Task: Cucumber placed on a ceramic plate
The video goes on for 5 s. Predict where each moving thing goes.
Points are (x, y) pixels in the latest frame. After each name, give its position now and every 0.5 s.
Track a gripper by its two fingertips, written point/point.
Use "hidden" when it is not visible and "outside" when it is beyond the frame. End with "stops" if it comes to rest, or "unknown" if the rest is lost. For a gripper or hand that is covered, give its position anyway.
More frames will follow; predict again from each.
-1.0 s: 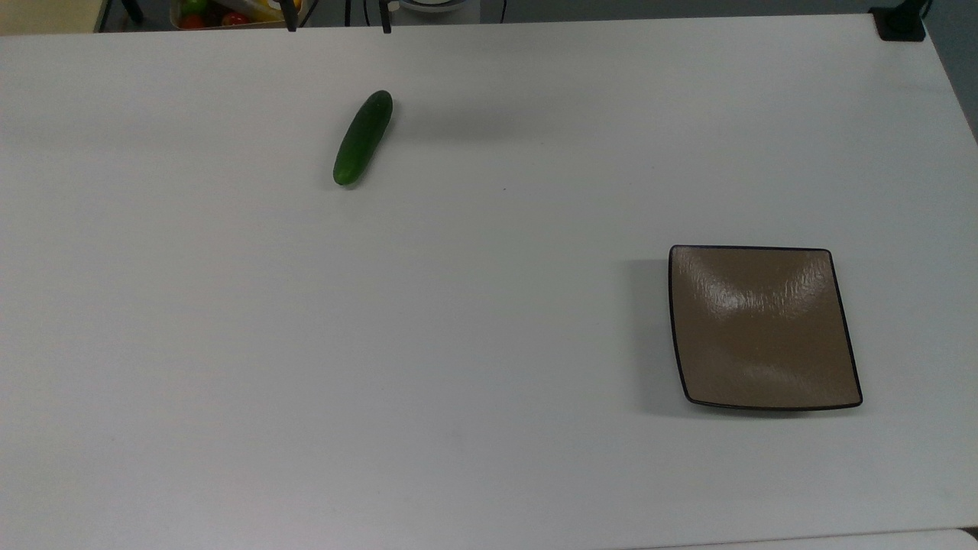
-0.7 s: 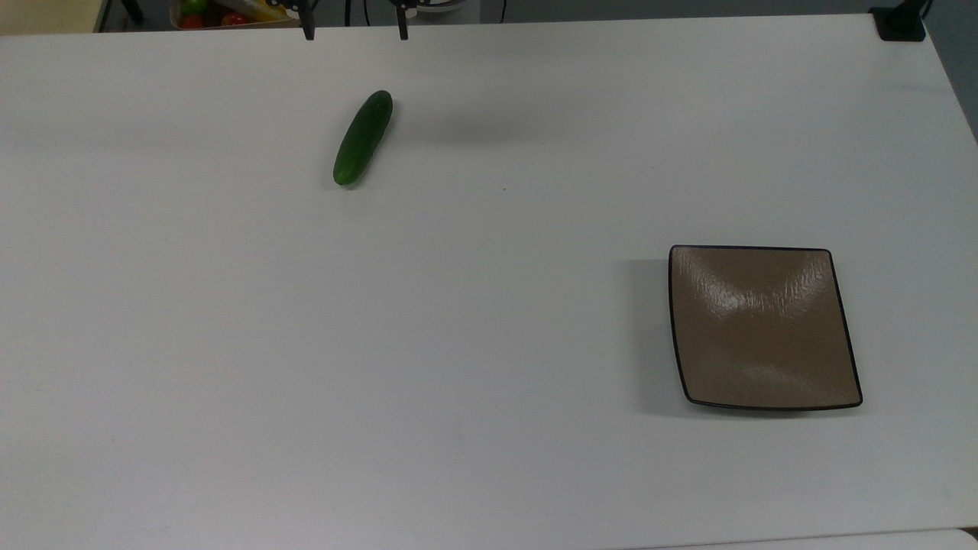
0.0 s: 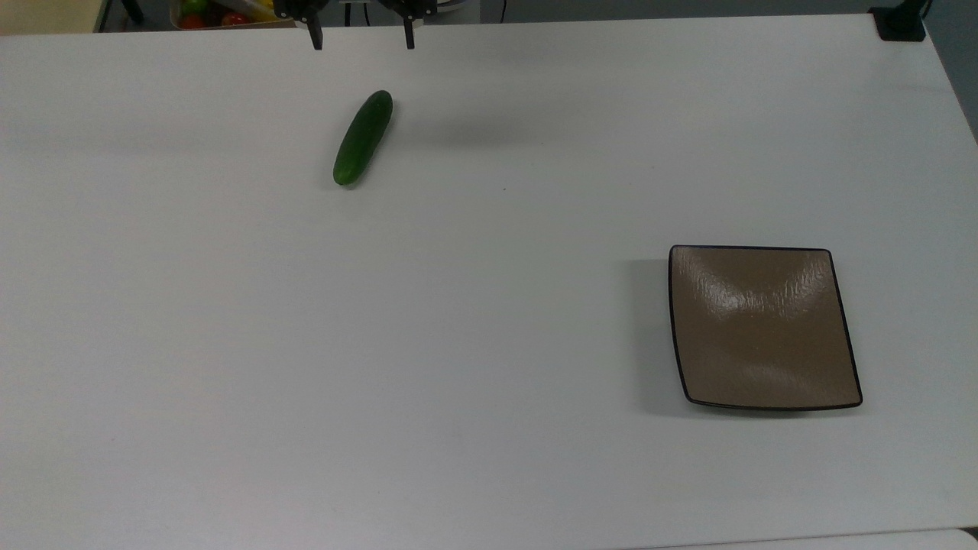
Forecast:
green cucumber: (364, 137) (364, 137) (364, 137) (364, 137) (364, 137) (364, 137) (363, 138) (359, 139) (347, 125) (339, 103) (373, 94)
gripper: (323, 43)/(406, 42) (331, 56)/(411, 55) (341, 96)/(413, 96) (337, 111)/(404, 113) (336, 126)/(400, 129) (326, 140)/(387, 145) (331, 145)/(385, 151) (343, 150)/(371, 153) (334, 135)/(364, 139) (319, 110)/(353, 114) (349, 100)/(386, 101)

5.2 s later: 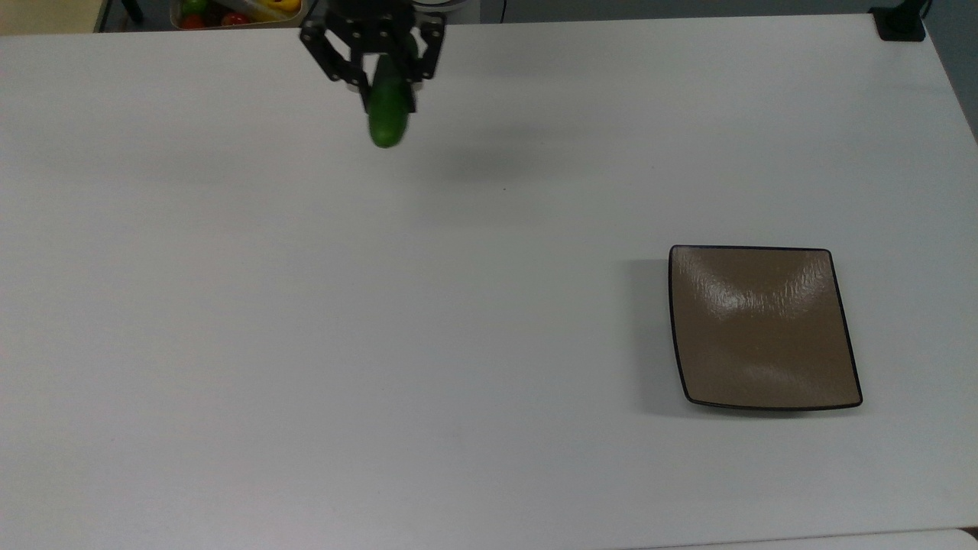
green cucumber: (390, 93) (515, 132) (671, 209) (731, 260) (755, 294) (757, 324) (756, 339) stops
gripper: (374, 107)/(412, 106) (488, 143)/(528, 139) (652, 230)/(691, 222) (721, 287)/(760, 278) (746, 319)/(782, 309) (737, 328)/(790, 313) (731, 313)/(811, 290) (618, 194)/(710, 179) (493, 74)/(583, 72) outside outside

